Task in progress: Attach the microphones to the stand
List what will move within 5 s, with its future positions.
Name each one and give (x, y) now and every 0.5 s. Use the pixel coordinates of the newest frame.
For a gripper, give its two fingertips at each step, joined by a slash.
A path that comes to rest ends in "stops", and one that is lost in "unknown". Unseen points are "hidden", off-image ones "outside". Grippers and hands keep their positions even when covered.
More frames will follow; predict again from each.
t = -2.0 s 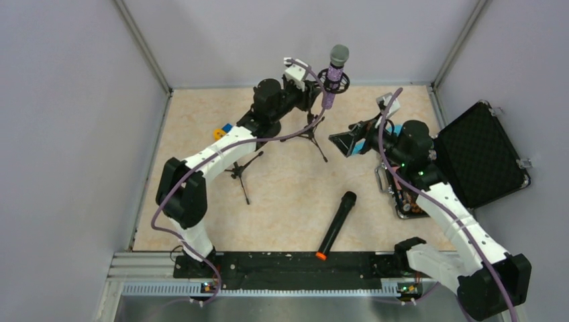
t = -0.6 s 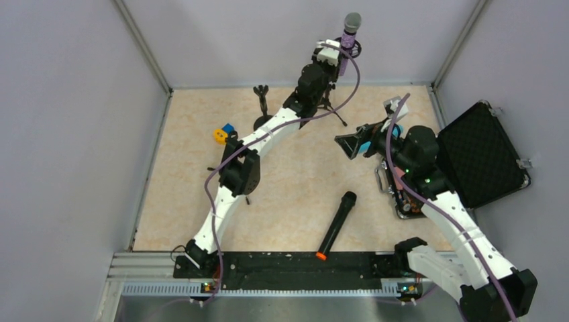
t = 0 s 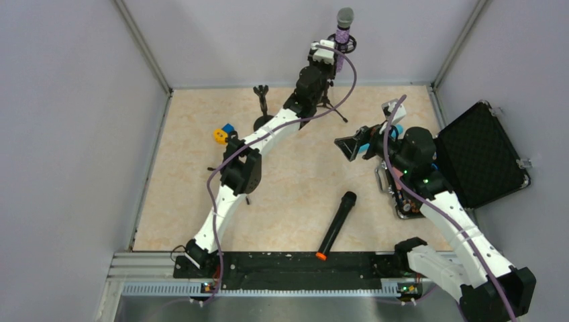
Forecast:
purple microphone: (342, 39) (353, 43) (351, 60) (350, 77) (349, 87) stops
black tripod stand with shock mount: (330, 81) (331, 86) (330, 92) (329, 97) stops
black tripod stand with ring clip: (238, 168) (238, 168) (238, 168) (238, 168) (238, 168) (238, 168) (238, 168) (238, 168) (239, 168) (248, 164) (271, 158)
robot's left gripper: (324, 51)/(334, 53) (323, 50)/(339, 54) (319, 60)/(341, 65) (312, 59)/(336, 67) (292, 90)/(317, 99) (268, 114)/(294, 121) (227, 128)/(256, 130) (211, 140)/(237, 138) (228, 145)/(238, 145) (239, 146)/(249, 147) (267, 139)/(276, 145)
robot's right gripper: (336, 139)/(356, 131) (336, 141)/(356, 133) (336, 142)/(356, 134) (335, 142)/(355, 134) (331, 147)/(350, 140) (329, 149)/(347, 143) (326, 149)/(344, 143) stops

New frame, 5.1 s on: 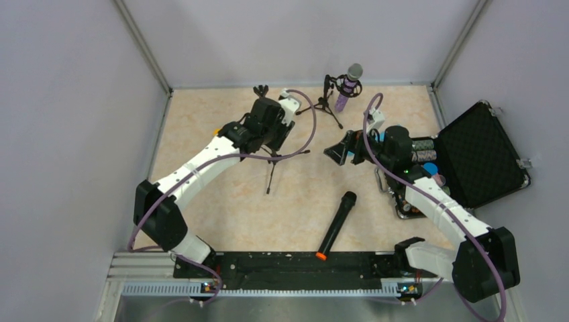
black tripod stand with ring clip: (277, 157) (282, 156) (286, 155) (289, 154) (289, 154) (289, 154) (290, 161) (292, 167) stops
robot's left gripper: (274, 134)/(282, 140) (290, 135)/(296, 143) (291, 132)/(297, 141) (285, 117)/(302, 136) (272, 106)/(293, 125) (282, 127)/(296, 145) (287, 134)/(294, 145) (285, 147)/(294, 156) (283, 143)/(298, 157) (289, 126)/(309, 144) (271, 108)/(292, 119)
robot's right gripper: (325, 150)/(342, 145) (325, 151)/(343, 146) (326, 152)/(344, 148) (326, 150)/(346, 148) (327, 158)/(347, 159) (325, 163)/(344, 164) (327, 162)/(346, 163) (328, 161)/(348, 162) (331, 159)/(351, 159) (333, 153)/(354, 154) (339, 147)/(363, 151)

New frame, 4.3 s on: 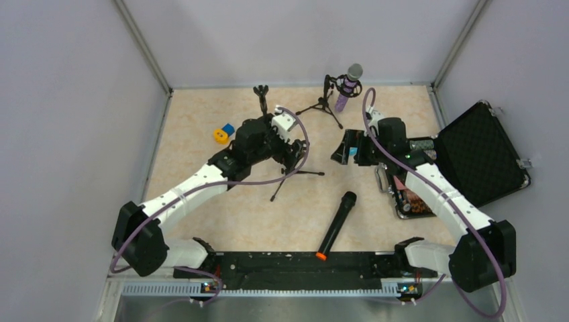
blue microphone: (376, 140) (376, 140) (376, 140) (376, 140) (375, 138) (366, 138) (352, 147) (351, 150) (355, 150) (358, 150) (360, 140)
robot's left gripper: (286, 135)/(305, 153) (280, 107)/(301, 121) (260, 109)/(283, 119) (257, 117)/(280, 127) stops
robot's right gripper: (332, 157)/(353, 157) (337, 150)/(360, 153) (344, 146)/(369, 151) (355, 145)/(375, 156) (354, 145)/(369, 154) (358, 153)/(364, 156) (342, 168)/(349, 169) (337, 171)/(362, 171) (350, 156)/(371, 158) (355, 152)/(360, 153) (355, 147)/(363, 148)

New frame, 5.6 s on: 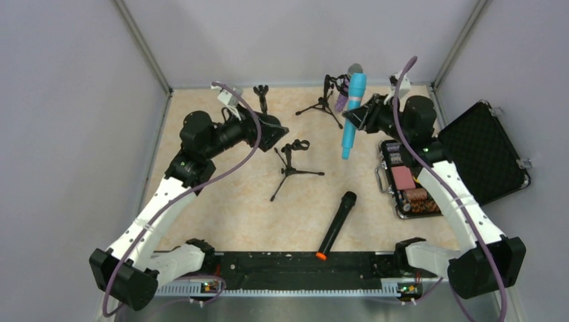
blue microphone: (353, 115) (348, 116) (346, 120) (343, 124) (337, 125) (334, 131) (334, 132) (339, 138) (338, 132) (333, 124) (328, 111)
robot's left gripper: (271, 117)/(288, 128) (328, 148)/(338, 157) (342, 146)/(347, 150) (341, 148)/(345, 150) (332, 148)/(335, 152) (330, 154)/(334, 157) (322, 146)/(330, 151) (289, 119)/(298, 121) (265, 118)/(282, 134) (285, 126)/(292, 147) (285, 134)/(292, 156)
robot's right gripper: (345, 112)/(351, 112) (338, 115)/(342, 115) (337, 120)/(340, 120) (333, 123)/(341, 124) (334, 118)/(339, 117) (326, 112)/(326, 112) (326, 115)/(327, 114) (331, 121)/(335, 120) (330, 115)/(336, 113) (321, 111)/(328, 109) (316, 98)/(323, 94)

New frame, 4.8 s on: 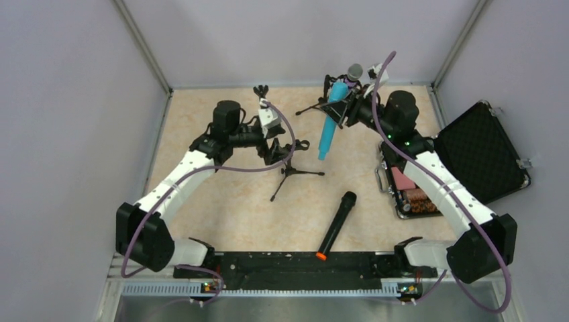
blue microphone: (332, 119) (325, 102) (321, 103) (319, 106) (316, 108) (314, 116) (314, 120) stops
robot's left gripper: (285, 132)/(292, 154) (286, 133)/(293, 154) (290, 136)/(297, 156) (296, 142)/(301, 155) stops
robot's right gripper: (321, 106)/(328, 103) (313, 92)/(320, 86) (304, 95)/(312, 88) (303, 99)/(310, 92) (305, 100)/(313, 92) (303, 107)/(310, 100) (303, 113)/(311, 106) stops

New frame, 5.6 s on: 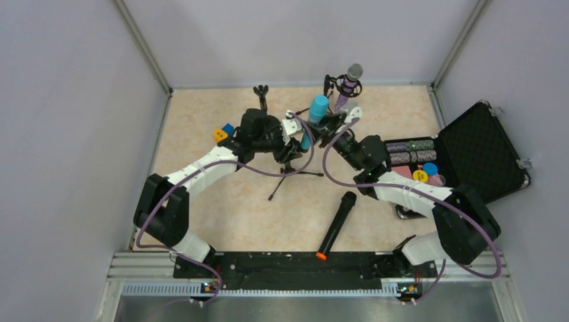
black tripod stand with ring clip: (293, 168) (292, 168) (292, 168) (292, 168) (292, 168) (292, 168) (292, 168) (292, 168) (291, 168) (287, 166) (281, 166)
robot's left gripper: (299, 145)/(302, 155) (298, 145)/(302, 155) (299, 146)/(302, 155) (297, 145)/(301, 155) (286, 128)/(300, 151) (273, 133)/(289, 154) (274, 138)/(286, 161) (283, 138)/(291, 161) (290, 142)/(292, 155) (290, 145)/(292, 155) (287, 138)/(291, 148)
robot's right gripper: (300, 122)/(308, 116) (296, 138)/(302, 133) (296, 146)/(309, 137) (300, 151)/(317, 138) (306, 163)/(323, 150) (301, 160)/(318, 149) (303, 155)/(321, 145) (304, 165)/(322, 155) (303, 168)/(319, 158) (303, 174)/(318, 162) (299, 171)/(312, 158)

